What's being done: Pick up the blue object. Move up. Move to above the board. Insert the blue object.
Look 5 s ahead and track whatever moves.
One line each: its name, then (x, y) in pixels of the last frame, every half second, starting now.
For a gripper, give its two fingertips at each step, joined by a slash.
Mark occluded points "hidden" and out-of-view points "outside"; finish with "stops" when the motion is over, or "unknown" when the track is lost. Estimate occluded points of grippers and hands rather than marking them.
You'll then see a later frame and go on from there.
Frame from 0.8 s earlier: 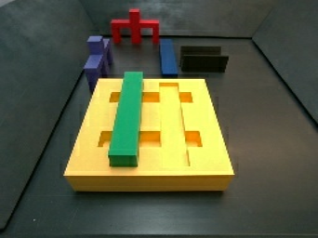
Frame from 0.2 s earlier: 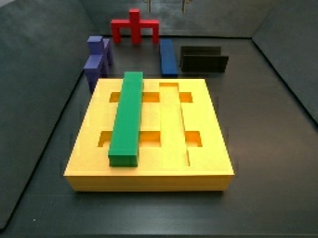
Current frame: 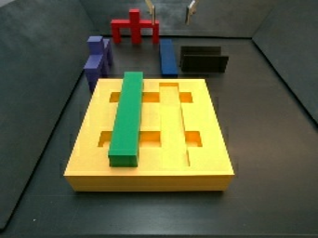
long blue bar: (168, 59) (168, 59) (168, 59) (168, 59) (166, 58) (164, 58) (164, 54) (165, 50) (165, 46) hidden hidden
robot gripper: (154, 25)/(187, 25) (154, 46)/(185, 47) (152, 58)/(183, 58) (151, 59)/(181, 60) (153, 59)/(177, 59) (155, 59)/(172, 59) (156, 55)/(172, 55) (156, 49)/(172, 49) (156, 44)/(173, 44) outside outside

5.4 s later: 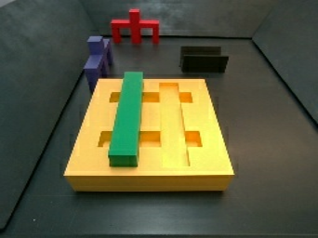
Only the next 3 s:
long blue bar: hidden hidden hidden (174, 6) (179, 53) (182, 93) (183, 111)
robot gripper: outside outside outside outside outside (166, 87)/(196, 87) (168, 104)/(196, 103)

